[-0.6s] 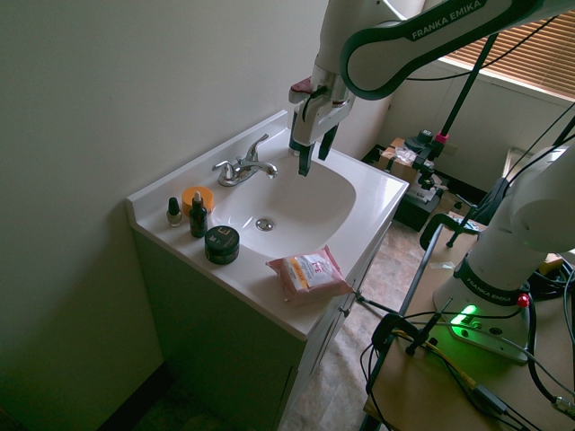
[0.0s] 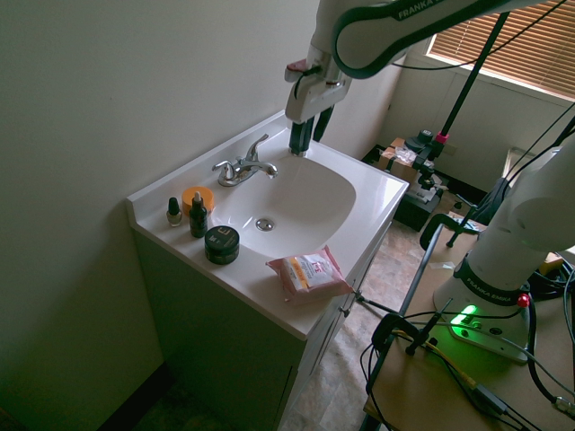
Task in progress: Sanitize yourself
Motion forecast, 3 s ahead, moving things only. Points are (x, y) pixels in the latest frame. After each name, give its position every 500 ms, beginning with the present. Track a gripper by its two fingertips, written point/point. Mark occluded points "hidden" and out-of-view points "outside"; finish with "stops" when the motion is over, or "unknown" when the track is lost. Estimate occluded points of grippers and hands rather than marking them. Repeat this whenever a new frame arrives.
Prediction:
robot gripper: (297, 153)/(316, 141) (298, 130)/(314, 122) (299, 107)/(311, 103) (300, 92)/(308, 91) (301, 92)/(307, 92) stops

